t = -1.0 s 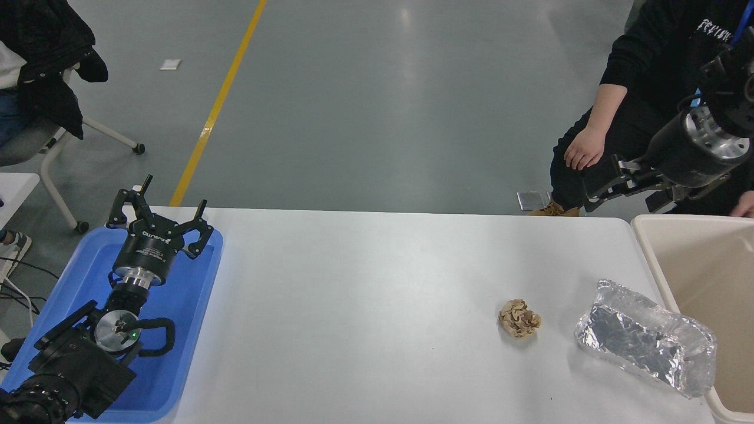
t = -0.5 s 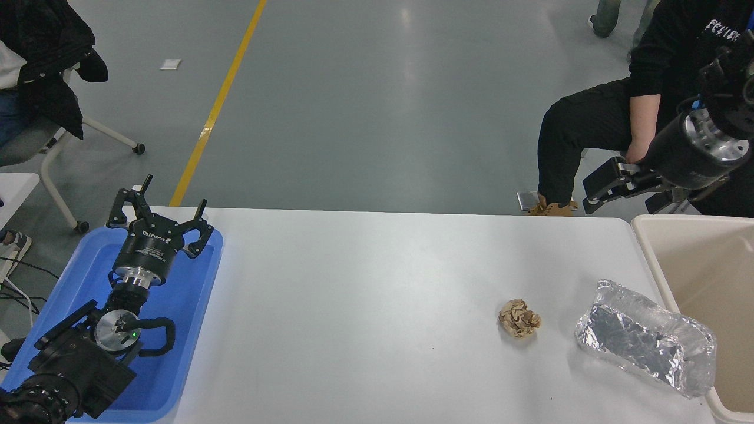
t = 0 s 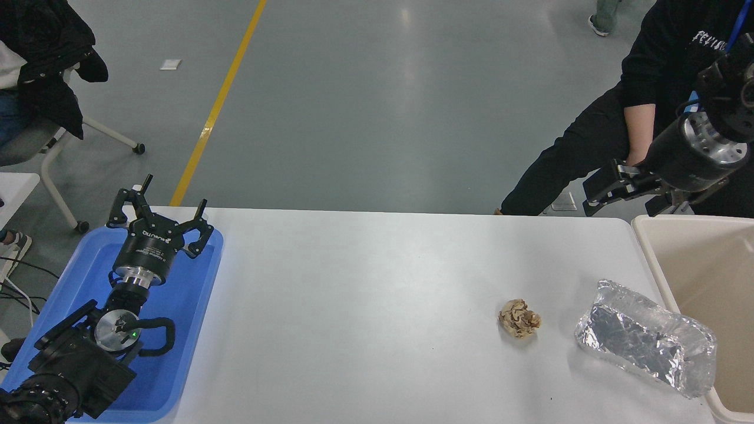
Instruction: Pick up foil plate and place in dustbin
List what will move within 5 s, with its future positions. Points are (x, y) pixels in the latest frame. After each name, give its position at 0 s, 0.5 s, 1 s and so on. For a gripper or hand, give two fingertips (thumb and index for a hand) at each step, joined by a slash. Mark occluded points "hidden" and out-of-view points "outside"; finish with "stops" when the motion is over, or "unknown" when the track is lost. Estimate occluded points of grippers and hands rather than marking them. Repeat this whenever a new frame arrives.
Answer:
crinkled aluminium foil plate: (646, 338) (646, 338) (646, 338) (646, 338) (646, 338) (646, 338) (646, 338) (651, 341) (658, 338) (662, 298) (678, 238)
left hand: (641, 166)/(631, 173) (610, 140)/(600, 151) (596, 132)/(586, 146) (595, 134)/(585, 148) (594, 139)/(584, 150) outside outside outside outside outside outside
right hand: outside (630, 160)/(634, 173) (628, 160)/(627, 172) (626, 159)/(622, 172) (628, 161)/(625, 173) (699, 154)/(692, 164) (731, 129)/(726, 139) (732, 123)/(727, 132) (732, 122)/(727, 132) outside outside
robot's right gripper: (590, 209)/(648, 210) (590, 213)/(647, 216) (621, 209)/(682, 218) (681, 279)/(744, 298) (718, 322)/outside (724, 347)/outside (698, 347)/outside (705, 375)/(708, 377) (699, 373)/(699, 373) (713, 329)/(713, 329) (733, 263)/(733, 263)

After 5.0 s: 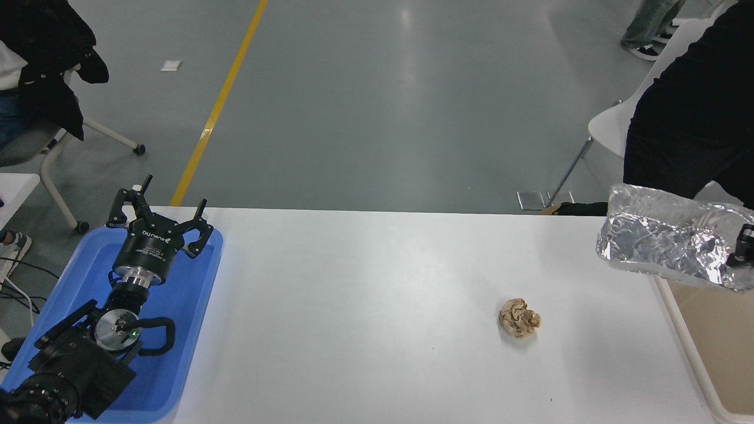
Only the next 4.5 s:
crinkled aluminium foil plate: (679, 237) (688, 187) (716, 186) (740, 203) (745, 239) (741, 274) (740, 290) hidden hidden hidden
left hand: outside outside outside outside outside outside (657, 147)/(647, 161) (635, 167)/(623, 183) (633, 198)/(615, 212) outside
right hand: outside outside outside outside outside outside (711, 178)/(714, 194) (657, 178)/(653, 186) outside outside
robot's right gripper: (733, 262)/(733, 262) outside outside outside outside outside outside (728, 221)/outside (601, 163)/(649, 178) (565, 193)/(623, 199)

